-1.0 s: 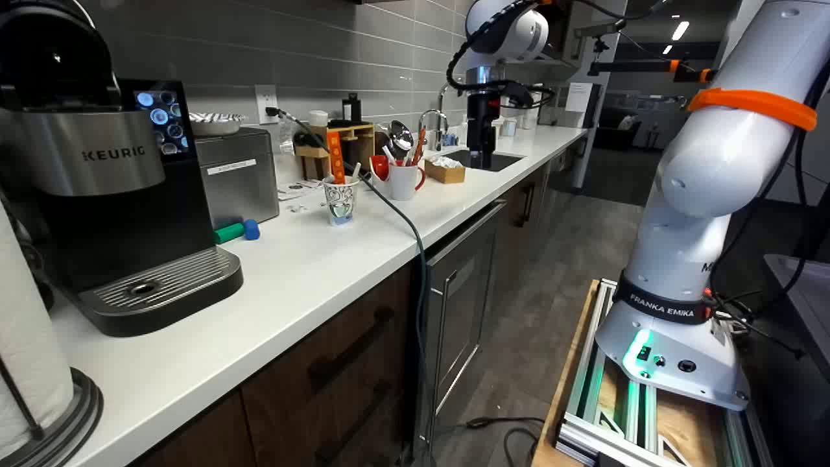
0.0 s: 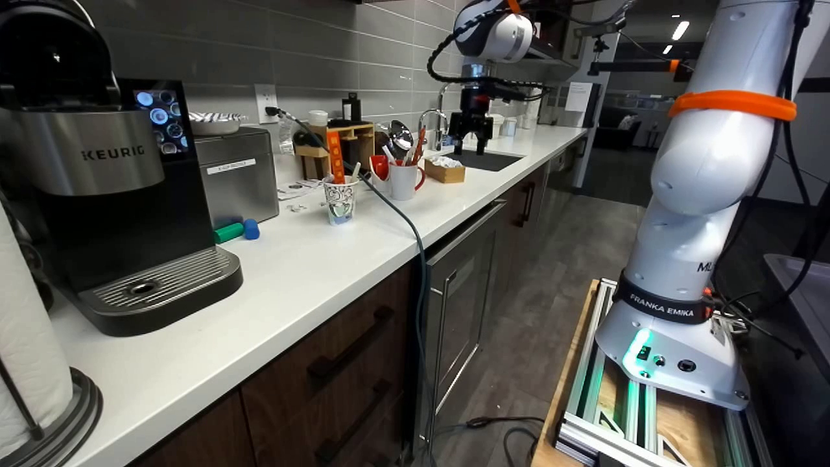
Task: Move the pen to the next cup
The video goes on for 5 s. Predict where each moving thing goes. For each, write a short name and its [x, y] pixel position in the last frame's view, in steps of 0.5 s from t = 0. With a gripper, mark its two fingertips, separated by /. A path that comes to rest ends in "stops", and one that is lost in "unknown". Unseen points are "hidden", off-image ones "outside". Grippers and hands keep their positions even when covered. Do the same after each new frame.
gripper: [479, 156]/[459, 156] [445, 126]/[419, 122] [442, 125]/[415, 121] [433, 139]/[402, 139] [432, 157]/[403, 157] [435, 157]/[407, 157] [434, 155]/[407, 154] [425, 158]/[406, 157] [417, 160]/[400, 159] stops

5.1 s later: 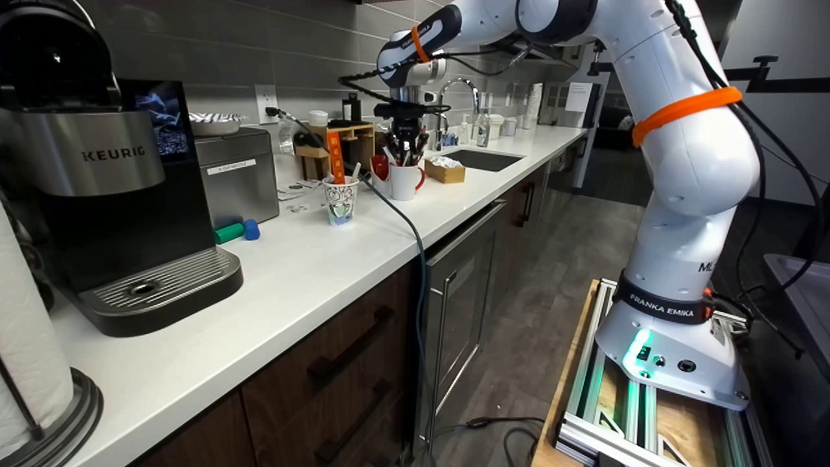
gray pen with black cap: [405, 169] [407, 146] [409, 123] [394, 95] [371, 83] [352, 92] [330, 106] [338, 125] [343, 140] [348, 155] [347, 169]
gripper: [413, 165]/[403, 165] [412, 161]/[408, 161] [415, 130]/[411, 129] [404, 89]/[400, 87] [368, 77]/[363, 75] [363, 81]/[359, 79] [333, 94]/[329, 93] [348, 117]/[344, 117] [346, 125]/[343, 125] [352, 144]/[349, 145] [353, 152]/[349, 153]

